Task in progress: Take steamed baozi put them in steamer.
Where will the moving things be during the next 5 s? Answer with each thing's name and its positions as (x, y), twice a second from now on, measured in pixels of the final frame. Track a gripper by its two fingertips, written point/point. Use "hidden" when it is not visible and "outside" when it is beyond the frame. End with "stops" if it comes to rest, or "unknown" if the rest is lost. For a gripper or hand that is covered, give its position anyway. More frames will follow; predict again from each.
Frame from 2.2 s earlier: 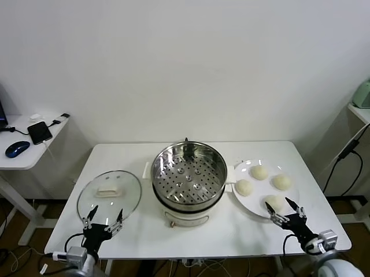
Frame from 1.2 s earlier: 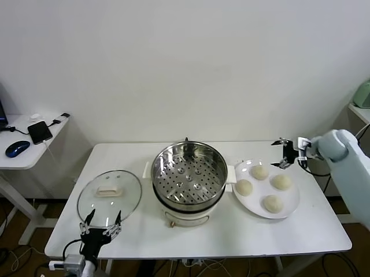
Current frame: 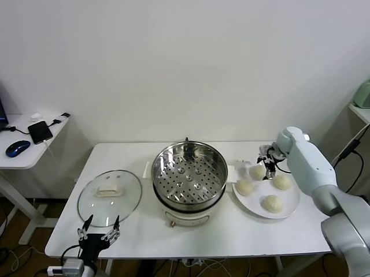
white baozi: (260, 172) (259, 166) (259, 160) (247, 155) (215, 149) (184, 143) (185, 153) (186, 160) stops
robot's left gripper: (92, 216)/(117, 217) (92, 216)/(118, 217) (94, 215)/(119, 216) (93, 210)/(118, 210) (88, 208)/(114, 207) (88, 208)/(115, 207) (88, 209)/(114, 208) (89, 209)/(115, 208) (89, 209)/(116, 209) (92, 207)/(118, 207) (94, 211)/(119, 210)
robot's right gripper: (258, 165)/(263, 182) (259, 166)/(263, 182) (261, 164)/(264, 177) (241, 128)/(245, 141) (194, 123)/(204, 135) (179, 142)/(194, 149) (179, 156)/(194, 160) (179, 157)/(197, 163) (178, 150)/(199, 158) (223, 136)/(236, 155) (249, 159)/(256, 179)

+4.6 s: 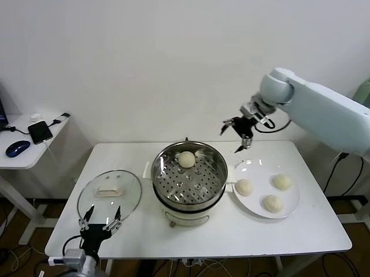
white baozi: (244, 188) (244, 188) (244, 188) (244, 188) (244, 188) (245, 185) (246, 170) (228, 157) (198, 161) (175, 173) (167, 177)
robot's left gripper: (93, 207)/(118, 207) (94, 211)/(120, 211) (96, 212)/(121, 212) (98, 213)/(123, 213) (98, 213)/(123, 213) (99, 213)/(123, 213) (102, 208)/(127, 209) (101, 202)/(126, 203) (98, 199)/(123, 199) stops
robot's right gripper: (234, 139)/(245, 159) (249, 163)/(255, 182) (246, 175)/(251, 193) (244, 181)/(248, 198) (243, 180)/(247, 198) (245, 182)/(247, 194) (249, 164)/(252, 175) (226, 148)/(228, 159) (193, 161)/(194, 173) (171, 171)/(171, 182) (168, 171)/(168, 184)

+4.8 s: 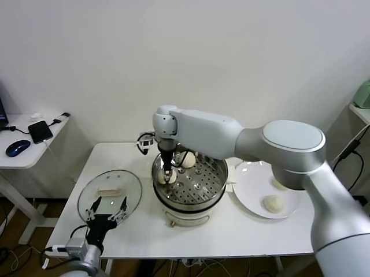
white baozi: (273, 203) (273, 203) (273, 203) (273, 203) (273, 203) (273, 203) (273, 203) (273, 203) (273, 199) (256, 169) (214, 149)
robot's left gripper: (100, 198)/(125, 198) (101, 200)/(126, 199) (100, 203)/(125, 202) (101, 207)/(125, 206) (102, 211)/(126, 211) (101, 214)/(126, 213) (102, 216)/(125, 215) (102, 216)/(126, 216) (103, 215)/(126, 215) (99, 212)/(124, 211) (92, 207)/(118, 206)
robot's right gripper: (168, 173)/(169, 184) (171, 164)/(171, 182) (205, 143)/(207, 162) (256, 153)/(261, 174) (271, 181)/(279, 201) (270, 191)/(278, 211) (269, 194)/(277, 213) (271, 196)/(277, 214) (272, 194)/(277, 208) (255, 160)/(259, 172) (204, 146)/(213, 158)

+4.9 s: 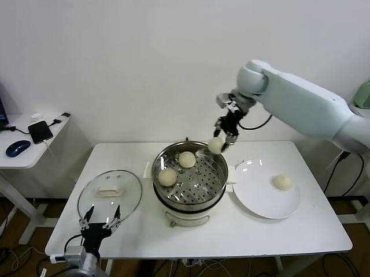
white baozi: (216, 145) (206, 163) (195, 181) (187, 195) stops
robot's left gripper: (93, 208)/(118, 207) (92, 205)/(118, 203) (92, 203)/(118, 202) (92, 203)/(118, 202) (94, 203)/(120, 201) (98, 205)/(123, 203) (101, 209)/(126, 207) (101, 211)/(125, 210) stops
robot's right gripper: (213, 142)/(221, 155) (184, 171)/(199, 177) (179, 193)/(195, 194) (178, 199)/(200, 199) (187, 165)/(210, 174) (241, 145)/(253, 164) (267, 157)/(275, 175) (275, 165)/(282, 183) (282, 172)/(288, 189) (281, 173)/(288, 191) (280, 175)/(286, 192)

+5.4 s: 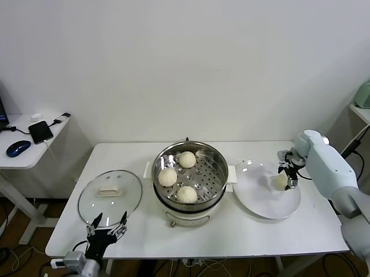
white baozi: (282, 182) (282, 178) (258, 174) (231, 171) (205, 167) (204, 169) stops
robot's left gripper: (101, 214)/(125, 212) (101, 213)/(125, 212) (98, 209)/(123, 208) (95, 201)/(120, 200) (94, 199)/(119, 198) (94, 199)/(119, 198) (95, 200)/(120, 199) (91, 195)/(117, 192) (88, 190)/(114, 187) (80, 183)/(107, 187) (93, 175)/(108, 188)
robot's right gripper: (280, 175)/(286, 192) (281, 175)/(285, 186) (264, 149)/(266, 160) (224, 144)/(226, 156) (204, 161)/(205, 173) (207, 167)/(208, 178) (208, 159)/(209, 178) (199, 139)/(196, 158) (224, 109)/(208, 122) (276, 139)/(256, 139) (300, 160)/(278, 155)

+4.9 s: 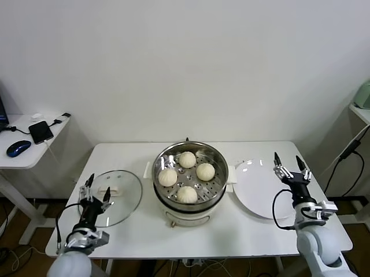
glass lid with cream handle: (109, 198) (109, 198) (109, 198) (109, 198) (109, 198) (109, 198) (107, 201) (101, 199) (99, 188) (124, 175) (173, 163)
robot's left gripper: (92, 176)/(109, 188) (93, 178)/(102, 192) (95, 179)/(102, 193) (97, 178)/(103, 192) (99, 173)/(105, 186) (100, 173)/(105, 184) (100, 181)/(102, 185) (96, 182)/(97, 183) (80, 169)/(81, 170) (99, 153)/(101, 155) (153, 139)/(154, 141)
robot's right gripper: (298, 158)/(277, 154) (305, 166)/(284, 160) (306, 170)/(285, 164) (306, 173)/(285, 166) (306, 175)/(286, 168) (305, 176)/(285, 169) (305, 177)/(284, 170) (306, 176)/(285, 169) (306, 174)/(285, 167) (305, 175)/(284, 168) (305, 178)/(284, 170)

